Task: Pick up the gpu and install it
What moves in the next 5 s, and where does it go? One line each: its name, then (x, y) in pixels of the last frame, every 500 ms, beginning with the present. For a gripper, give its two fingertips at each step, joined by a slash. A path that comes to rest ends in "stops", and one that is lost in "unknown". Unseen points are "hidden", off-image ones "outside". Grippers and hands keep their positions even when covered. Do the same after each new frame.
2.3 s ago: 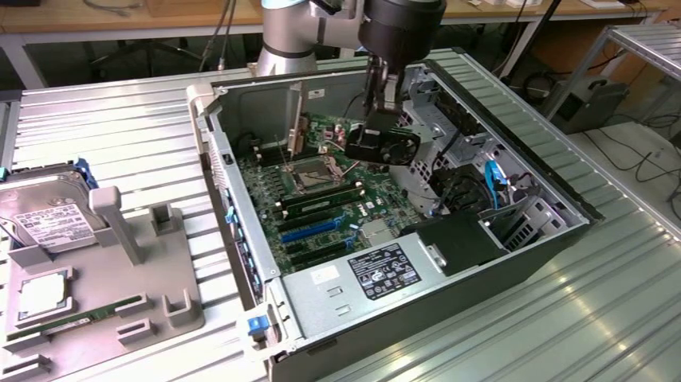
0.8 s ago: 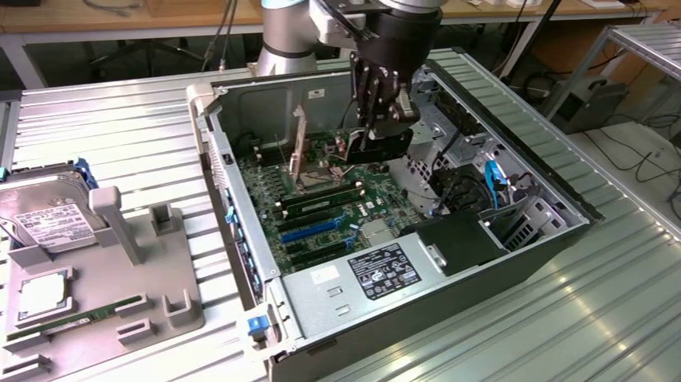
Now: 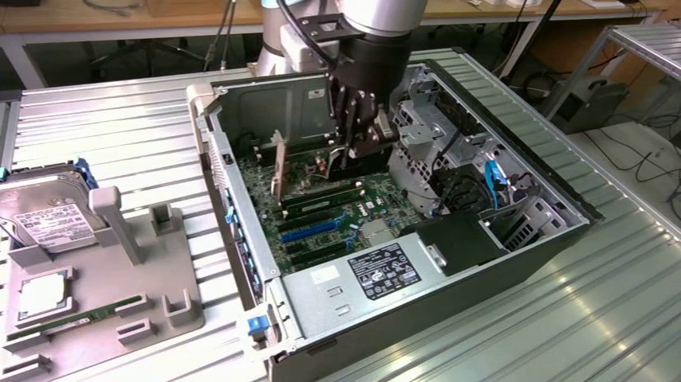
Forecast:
graphics card with black fan: (335, 167) (329, 176) (323, 184) (319, 188) (315, 192) (312, 196) (310, 201) (308, 205) (306, 209) (305, 212) (304, 215)
robot gripper: (352, 158)/(349, 152) (345, 169)/(342, 162) (339, 177)/(336, 171) (335, 183)/(332, 176) (331, 187)/(327, 181) (327, 192)/(323, 186) (325, 197)/(321, 191) (323, 203)/(320, 196) (322, 206)/(319, 200) (321, 210)/(318, 203) (320, 213)/(317, 206)

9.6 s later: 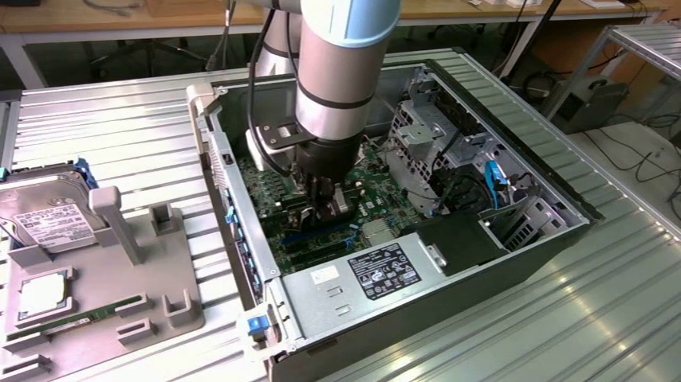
robot gripper: (318, 219)/(315, 212) (318, 219)/(314, 212) (317, 219)/(314, 212) (317, 219)/(313, 211) (317, 220)/(312, 209) (317, 221)/(312, 207) (317, 215)/(312, 201) (316, 209)/(312, 199) (314, 205)/(312, 199) (314, 207)/(312, 202) (314, 209)/(312, 205)

